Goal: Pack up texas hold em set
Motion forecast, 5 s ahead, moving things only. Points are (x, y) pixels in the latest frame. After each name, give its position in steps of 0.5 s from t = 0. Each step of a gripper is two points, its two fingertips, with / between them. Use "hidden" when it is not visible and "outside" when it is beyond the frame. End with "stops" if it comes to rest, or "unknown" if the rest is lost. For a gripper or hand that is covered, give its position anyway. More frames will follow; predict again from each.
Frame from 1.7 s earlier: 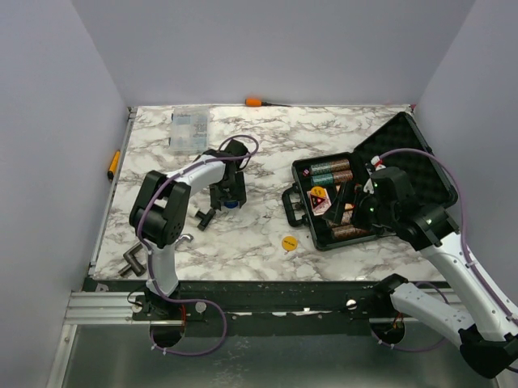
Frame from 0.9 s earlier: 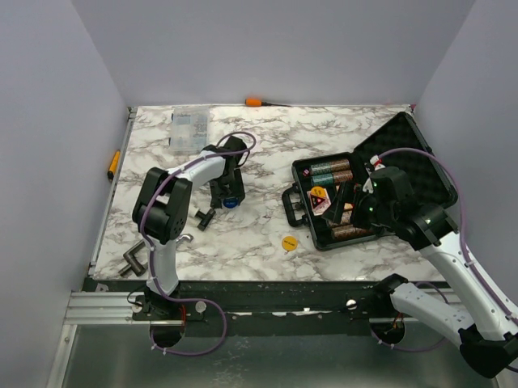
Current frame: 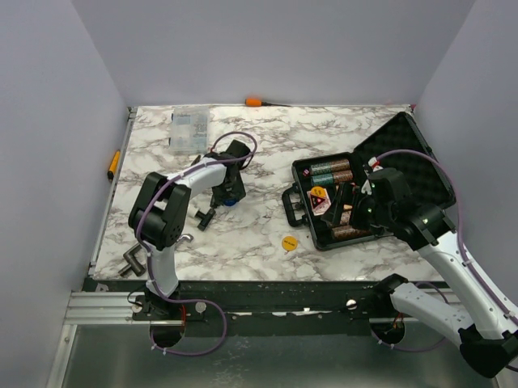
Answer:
blue round blind button: (230, 200) hidden hidden (236, 197) (244, 200) (258, 205) (263, 206) stops
robot's left gripper: (224, 203)/(237, 200) (231, 202)/(244, 201) (237, 203)/(248, 203) (232, 187)/(232, 187) (232, 195)/(232, 195) (251, 200)/(251, 200) (241, 192)/(263, 196) (245, 202)/(269, 206) (253, 204)/(272, 207) (257, 204)/(271, 207) (258, 205)/(270, 208)

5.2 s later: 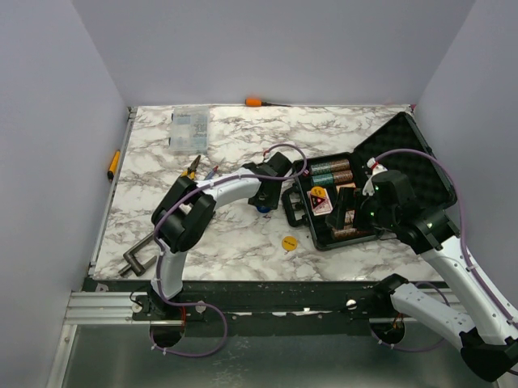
blue round blind button: (263, 206) (260, 217) hidden hidden hidden hidden (295, 210) hidden (309, 218) (307, 211) (309, 204)
robot's left gripper: (259, 206)/(270, 208) (255, 215)/(266, 218) (257, 218)/(268, 221) (260, 214)/(272, 218) (271, 207)/(283, 213) (277, 206)/(289, 213) (286, 205)/(297, 214) (296, 206)/(306, 216) (301, 207)/(311, 217) (294, 200)/(316, 220) (279, 200)/(305, 220)
robot's right gripper: (327, 219)/(354, 220) (327, 219)/(354, 220) (327, 214)/(354, 215) (326, 213)/(353, 216) (320, 209)/(341, 209) (313, 207)/(328, 205) (306, 205)/(319, 206) (303, 206)/(311, 208) (306, 210)/(306, 210) (307, 211)/(307, 211) (313, 203)/(313, 203)

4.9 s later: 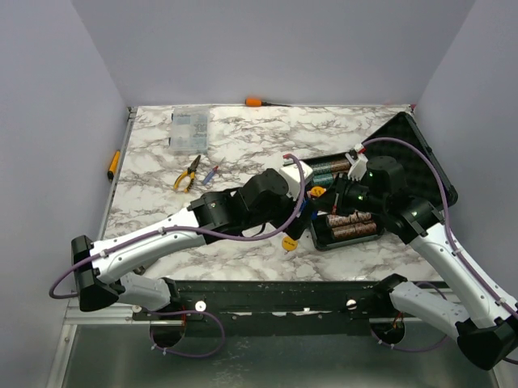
blue round blind button: (304, 205) (323, 200) (340, 196) (349, 194) stops
robot's left gripper: (285, 201)/(310, 222) (252, 210)/(279, 227) (209, 233)/(238, 244) (197, 235)/(226, 243) (188, 235)/(216, 241) (187, 234)/(215, 240) (192, 235)/(221, 242) (226, 234)/(254, 246) (256, 233)/(281, 248) (276, 231)/(298, 246) (284, 240)/(301, 253)
robot's right gripper: (311, 205)/(311, 205) (327, 196)/(327, 196) (343, 190)/(343, 190) (354, 187)/(354, 187) (356, 187)/(356, 187) (353, 189)/(364, 197) (356, 170)/(374, 183) (352, 156)/(374, 173) (362, 156)/(385, 173) (365, 150)/(389, 167) (358, 155)/(381, 170)

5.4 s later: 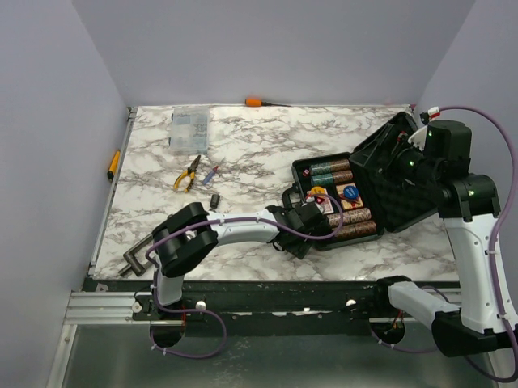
robot's left gripper: (284, 241)/(300, 253) (285, 238)/(301, 248) (285, 237)/(300, 247) (283, 239)/(297, 247) (285, 242)/(297, 250) (286, 244)/(296, 249) (282, 248)/(289, 252) (276, 243)/(294, 255) (280, 240)/(297, 251) stops
robot's right gripper: (352, 157)/(375, 172) (343, 162)/(367, 175) (339, 164)/(364, 176) (339, 165)/(364, 176) (339, 165)/(364, 176) (339, 165)/(363, 176) (339, 165)/(363, 176) (342, 168)/(366, 179) stops

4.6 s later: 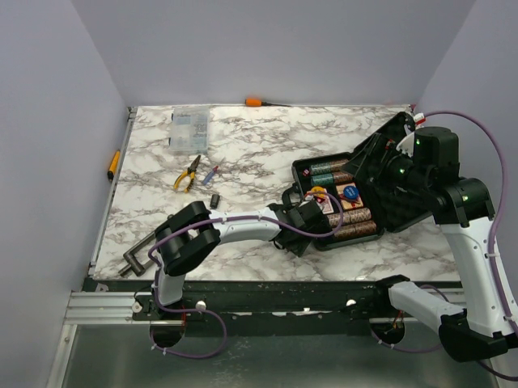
yellow round blind button: hidden hidden (289, 244) hidden hidden hidden hidden hidden hidden hidden (313, 208)
robot's left gripper: (282, 239)/(297, 250) (285, 240)/(297, 249) (287, 239)/(298, 248) (287, 240)/(297, 247) (282, 238)/(292, 245) (285, 225)/(295, 234) (293, 216)/(303, 225) (302, 207)/(312, 217) (308, 208)/(318, 217) (315, 211)/(324, 220) (310, 205)/(330, 225)
robot's right gripper: (343, 167)/(367, 180) (343, 167)/(367, 180) (343, 167)/(366, 180) (344, 169)/(368, 183) (338, 184)/(361, 198) (323, 199)/(339, 213) (316, 205)/(327, 218) (314, 208)/(322, 218) (314, 210)/(319, 216) (316, 213)/(316, 213) (316, 211)/(316, 211)

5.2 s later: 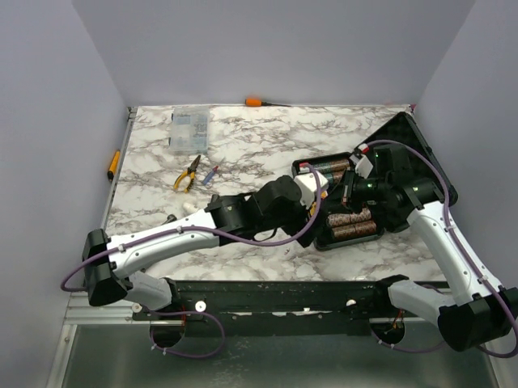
yellow round blind button: (313, 208) (320, 197) (320, 193) (317, 195) stops
black poker case with hinged lid: (372, 183) (372, 183) (372, 183) (372, 183) (372, 183) (372, 183) (372, 183) (372, 183) (372, 183) (367, 183) (350, 188)
robot's left gripper: (298, 208)/(320, 230) (246, 225)/(271, 244) (220, 239)/(246, 253) (220, 242)/(245, 255) (223, 242)/(249, 255) (232, 235)/(258, 251) (253, 228)/(278, 244) (253, 231)/(277, 247) (251, 233)/(275, 249) (249, 235)/(273, 251) (248, 238)/(272, 253)
robot's right gripper: (318, 207)/(318, 207) (326, 197)/(326, 197) (321, 194)/(321, 194) (318, 195)/(318, 195) (312, 194)/(319, 196) (317, 174)/(335, 178) (350, 118)/(373, 126) (422, 116)/(436, 130) (440, 136)/(450, 149) (426, 147)/(432, 156) (387, 144)/(393, 152)

